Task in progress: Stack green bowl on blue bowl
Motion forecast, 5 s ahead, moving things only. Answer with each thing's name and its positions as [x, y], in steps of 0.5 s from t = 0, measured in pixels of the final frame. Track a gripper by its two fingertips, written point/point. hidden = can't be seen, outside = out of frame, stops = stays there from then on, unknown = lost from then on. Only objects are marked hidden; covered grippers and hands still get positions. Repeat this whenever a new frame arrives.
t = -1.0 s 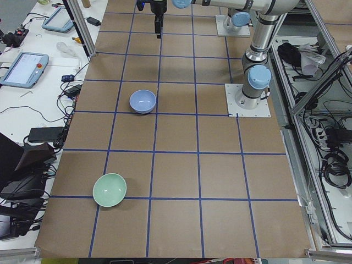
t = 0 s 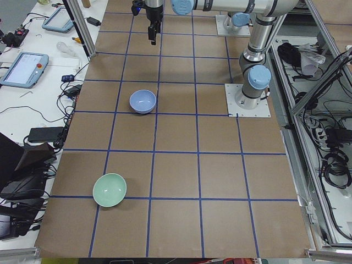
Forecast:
green bowl: [109, 190] [109, 190] [109, 190] [109, 190] [109, 190] [109, 190] [109, 191] [109, 192] [109, 193] [111, 179] [118, 146]
black robot gripper: [153, 45]/[155, 37] [147, 75]/[157, 65] [138, 110]/[154, 99] [120, 153]/[141, 147] [114, 176]/[137, 172] [114, 190]/[137, 187] [117, 194]/[134, 192] [121, 194]/[130, 194] [122, 194]/[127, 194] [124, 180]/[129, 179] [131, 147]/[135, 146]

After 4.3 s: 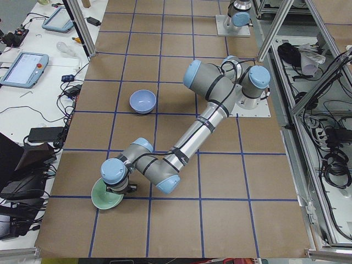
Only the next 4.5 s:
green bowl: [108, 193] [115, 159] [122, 126] [129, 93] [138, 95] [141, 97] [142, 98] stops
black robot gripper: [121, 194]/[126, 193] [128, 161]/[133, 160] [135, 128]/[139, 127] [143, 94]/[146, 93] [151, 96]/[154, 95] [152, 87]/[160, 85] [151, 77]/[165, 73] [153, 67]/[168, 61] [161, 56]/[169, 50] [169, 45]/[170, 38]

